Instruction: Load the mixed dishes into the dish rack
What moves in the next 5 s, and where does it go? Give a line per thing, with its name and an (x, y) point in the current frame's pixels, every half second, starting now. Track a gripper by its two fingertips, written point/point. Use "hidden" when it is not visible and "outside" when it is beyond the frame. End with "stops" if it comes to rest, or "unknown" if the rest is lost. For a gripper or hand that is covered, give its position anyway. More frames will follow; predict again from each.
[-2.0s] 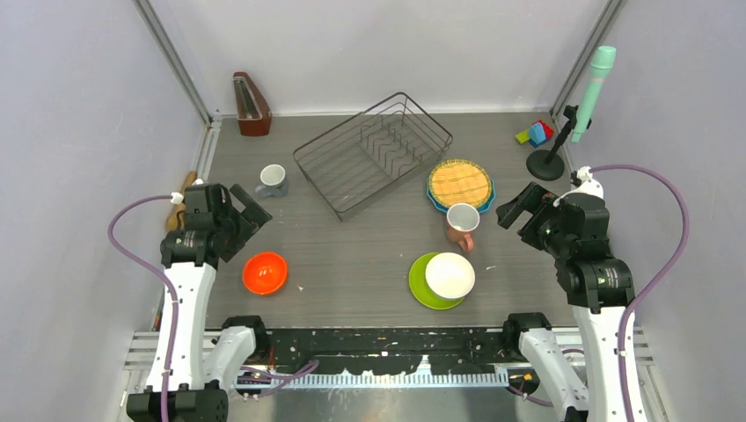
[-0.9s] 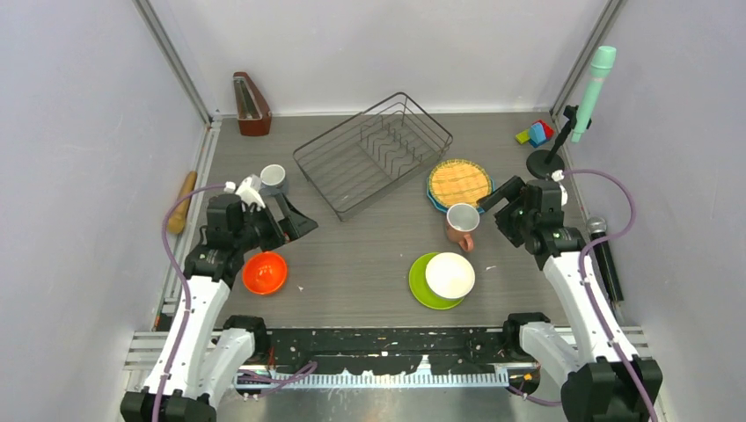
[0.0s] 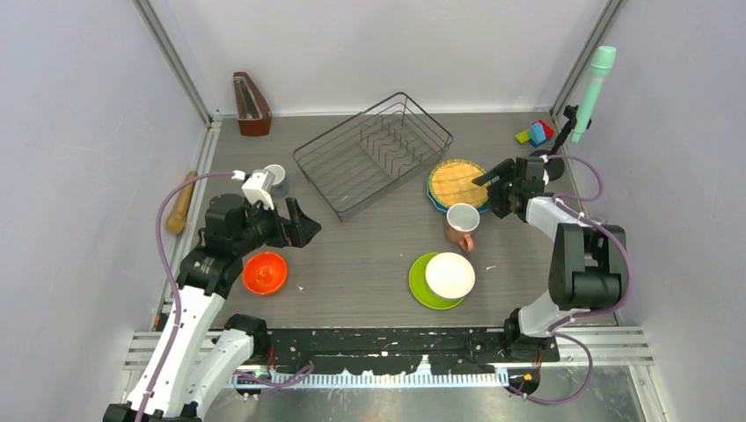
yellow woven plate: (459, 183) (456, 181) (456, 177) (479, 168) (478, 149) (419, 158) (398, 170) (381, 165) (356, 124) (362, 112) (369, 104)
robot's left gripper: (291, 222)/(320, 225) (292, 222)/(320, 225) (295, 223)/(321, 226) (297, 224)/(322, 227) (301, 223)/(325, 227) (324, 178)/(345, 172) (348, 158)/(355, 153) (357, 163)/(357, 163) (329, 116)/(330, 117) (347, 100)/(348, 101) (357, 93)/(358, 94)
robot's right gripper: (475, 181)/(487, 202) (473, 179)/(484, 201) (478, 190)/(480, 193) (505, 174)/(505, 174) (511, 152)/(512, 153) (450, 155)/(451, 156) (433, 165)/(433, 165) (425, 166)/(428, 167) (448, 168)/(473, 175) (464, 174)/(492, 182) (464, 177)/(495, 183)

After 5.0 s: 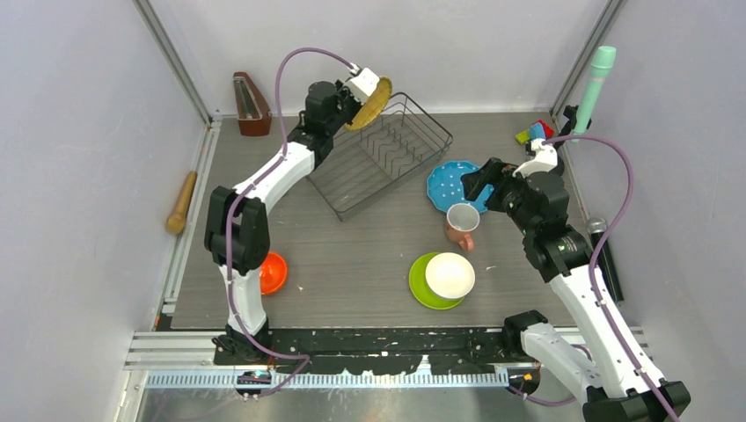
yellow woven plate: (369, 104) (374, 113) (375, 122) stops
blue polka-dot plate: (460, 187) (460, 187) (460, 187) (460, 187) (460, 187) (460, 187) (458, 183) (475, 186) (483, 159) (452, 155) (439, 165)
robot's left gripper: (357, 93)/(358, 94) (365, 101)/(366, 102) (358, 91)/(374, 105) (356, 96)/(379, 112) (348, 104)/(380, 103) (343, 178)/(372, 169) (353, 186)/(380, 178) (376, 198)/(404, 192) (385, 182)/(412, 177) (390, 168)/(416, 163) (401, 165)/(416, 161)
robot's right gripper: (464, 177)/(495, 183) (462, 181)/(492, 186) (466, 183)/(499, 193) (487, 190)/(515, 208) (498, 204)/(514, 228) (485, 208)/(496, 227) (482, 208)/(483, 210) (499, 207)/(500, 208) (512, 179)/(513, 180) (485, 172)/(486, 173) (471, 186)/(472, 187)

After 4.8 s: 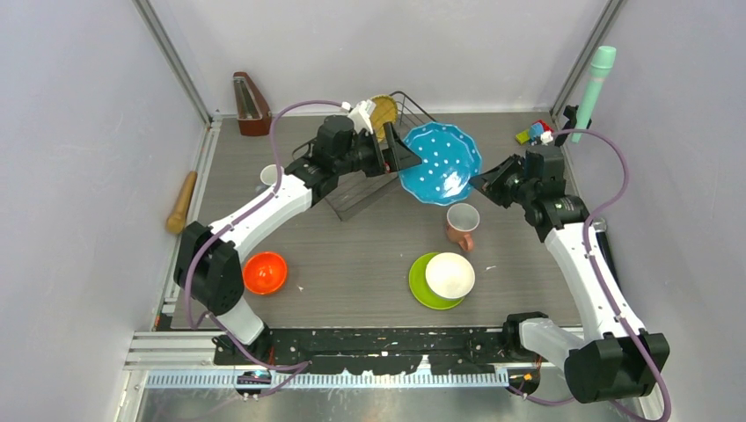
blue polka-dot plate: (439, 163) (438, 168) (427, 176) (396, 152) (379, 121) (380, 118) (386, 118) (386, 117) (380, 123) stops
robot's left gripper: (398, 165)/(420, 160) (402, 165)/(414, 161) (399, 166)/(403, 166) (364, 145)/(370, 147) (355, 106)/(361, 110) (361, 98)/(366, 102) (369, 102)/(373, 106) (373, 100)/(377, 104) (367, 106)/(371, 110) (361, 111)/(365, 114) (361, 109)/(366, 112)
robot's right gripper: (474, 181)/(475, 182) (472, 186)/(473, 187) (466, 173)/(480, 189) (475, 164)/(493, 183) (477, 166)/(495, 184) (476, 164)/(494, 181) (472, 160)/(490, 178) stops

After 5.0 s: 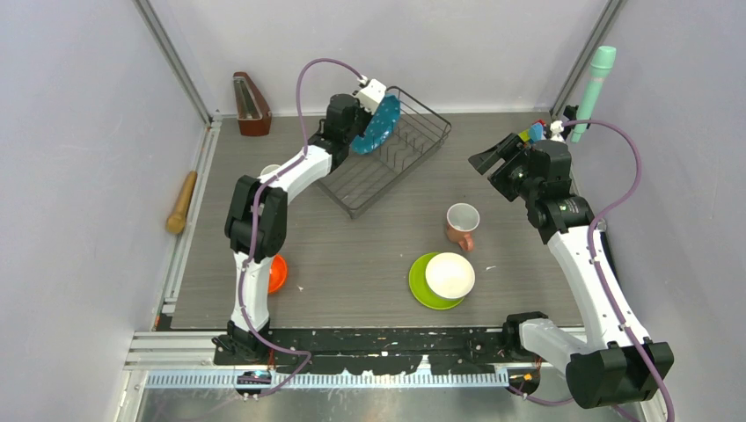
white bowl: (450, 275) (450, 275) (450, 275) (450, 275) (450, 275) (450, 275) (450, 275) (449, 263) (441, 245) (421, 218) (413, 198)
robot's left gripper: (361, 109)/(366, 112) (360, 107)/(367, 111) (356, 89)/(374, 97) (343, 90)/(370, 98) (338, 176)/(368, 178) (313, 205)/(344, 207) (304, 206)/(336, 210) (308, 210)/(339, 214) (335, 223)/(362, 223) (369, 221)/(388, 218) (377, 187)/(393, 186)
robot's right gripper: (473, 159)/(491, 176) (473, 159)/(491, 176) (473, 158)/(491, 176) (480, 181)/(500, 201) (479, 242)/(498, 261) (468, 279)/(487, 295) (463, 284)/(473, 293) (468, 285)/(469, 286) (461, 264)/(462, 265) (431, 234)/(431, 234) (425, 207)/(425, 207)

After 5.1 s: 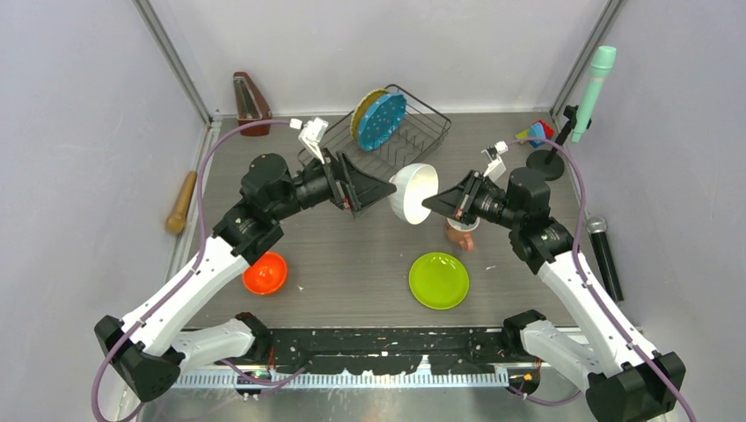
white bowl: (413, 194) (412, 194) (411, 194) (406, 198) (393, 180) hidden (345, 152) (335, 156) (335, 165) (339, 174) (338, 173)
robot's left gripper: (378, 180)/(396, 186) (383, 191)/(407, 201) (391, 192)/(409, 202) (387, 197)/(407, 206) (360, 149)/(388, 163) (352, 139)/(368, 161) (349, 144)/(360, 166) (329, 149)/(342, 169) (330, 161)/(348, 186) (334, 161)/(356, 185) (292, 145)/(319, 147)
robot's right gripper: (425, 203)/(425, 203) (425, 202)/(425, 203) (424, 204)/(424, 204) (419, 195)/(430, 202) (428, 193)/(446, 201) (447, 197)/(469, 204) (466, 196)/(490, 203) stops

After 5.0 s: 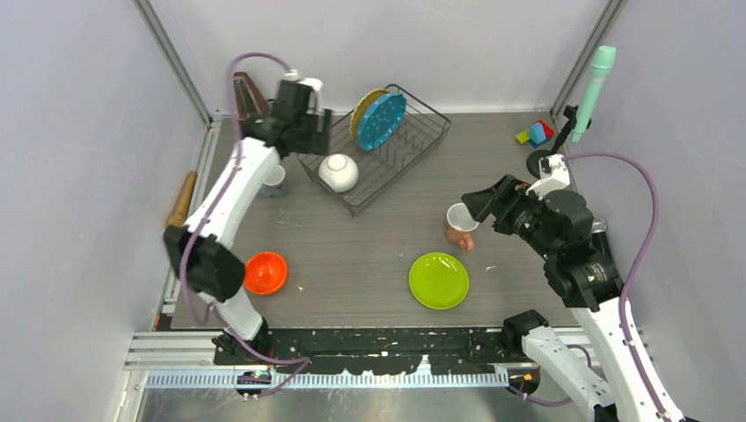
orange bowl: (265, 273) (265, 273) (265, 273) (267, 273) (284, 267) (320, 238) (338, 217) (346, 210) (351, 207) (352, 206) (386, 200)
robot's left gripper: (297, 144)/(325, 148) (253, 222)/(279, 209) (273, 280)/(291, 265) (284, 271)/(293, 263) (292, 259)/(292, 258) (327, 221)/(328, 220) (339, 200)/(339, 200) (345, 192)/(346, 192) (349, 192)/(349, 191) (350, 190)/(351, 188) (339, 194)/(351, 175)
robot's right gripper: (464, 196)/(488, 203) (457, 199)/(480, 206) (452, 203)/(474, 210) (453, 203)/(475, 210) (448, 203)/(469, 211) (422, 202)/(442, 209) (373, 221)/(395, 214) (349, 220)/(372, 207) (346, 218)/(370, 206) (349, 215)/(369, 204) (376, 207)/(400, 200)

